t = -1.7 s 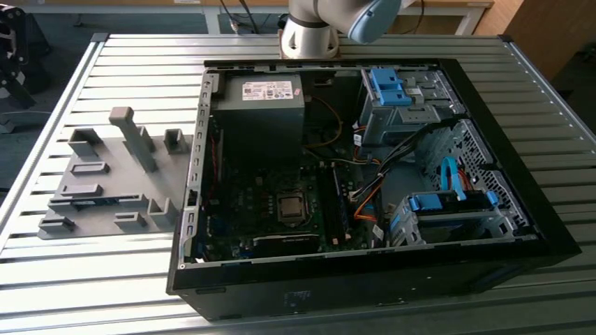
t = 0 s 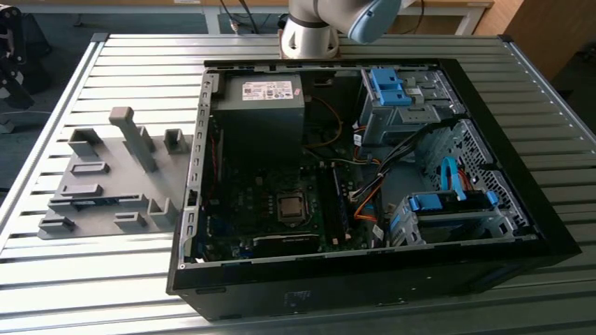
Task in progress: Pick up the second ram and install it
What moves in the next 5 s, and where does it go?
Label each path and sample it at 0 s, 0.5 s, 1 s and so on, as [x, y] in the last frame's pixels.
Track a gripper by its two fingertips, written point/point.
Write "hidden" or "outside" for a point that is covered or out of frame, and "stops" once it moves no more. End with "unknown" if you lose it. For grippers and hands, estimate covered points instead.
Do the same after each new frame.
gripper: [23, 116]/[22, 117] [23, 116]/[22, 117] [23, 117]/[22, 117] [22, 117]/[22, 118] [23, 119]/[22, 120] [28, 116]/[20, 128] [32, 112]/[18, 135] [33, 114]/[19, 137] [35, 116]/[21, 140] stops

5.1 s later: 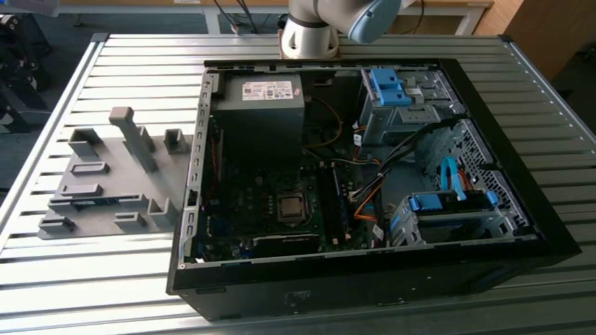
gripper: [37, 118]/[23, 142] [38, 119]/[24, 143] [38, 119]/[24, 143] [39, 121]/[26, 144] [43, 125]/[30, 148] [44, 129]/[32, 153] [48, 132]/[36, 155] [52, 137]/[40, 160] [54, 141]/[43, 164] [54, 147]/[47, 161] [55, 149]/[48, 163]

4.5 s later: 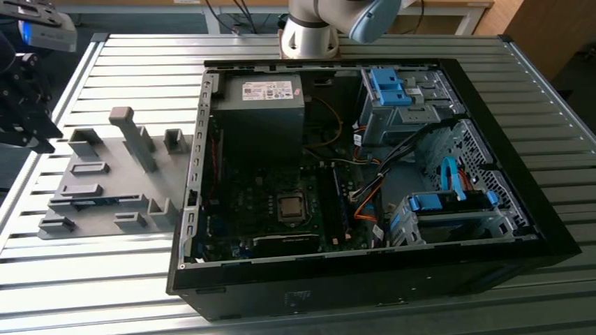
gripper: [54, 147]/[47, 161] [55, 149]/[48, 163] [57, 152]/[51, 167] [58, 154]/[52, 168] [58, 154]/[52, 168] [59, 154]/[52, 168] [61, 153]/[52, 172] [64, 158]/[56, 177] [66, 162]/[58, 181] [69, 166]/[61, 184] [72, 170]/[64, 188]

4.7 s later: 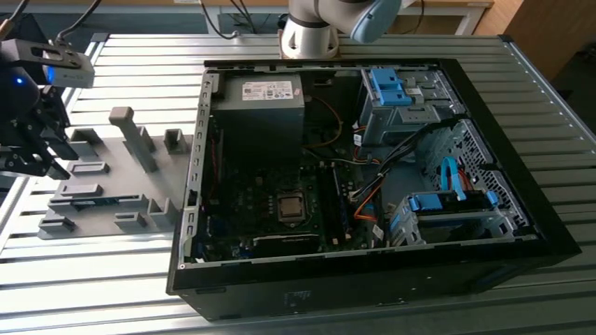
gripper: [70, 167]/[62, 186] [73, 171]/[66, 189] [74, 172]/[66, 190] [74, 172]/[66, 190] [74, 172]/[67, 191] [76, 175]/[69, 193] [79, 179]/[72, 197] [83, 182]/[76, 200] [84, 184]/[77, 201] [86, 185]/[79, 203] [88, 189]/[82, 207]

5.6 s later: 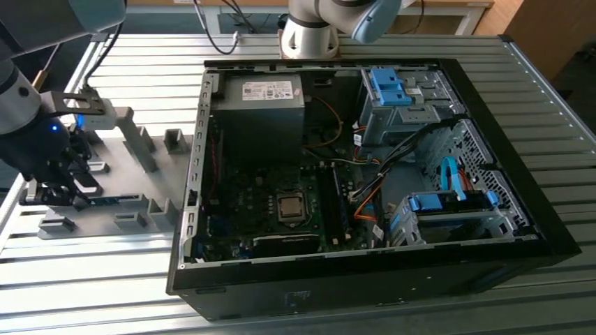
gripper: [91, 193]/[85, 211] [93, 195]/[87, 213] [95, 198]/[89, 215] [95, 199]/[89, 215] [95, 201]/[91, 214] stops

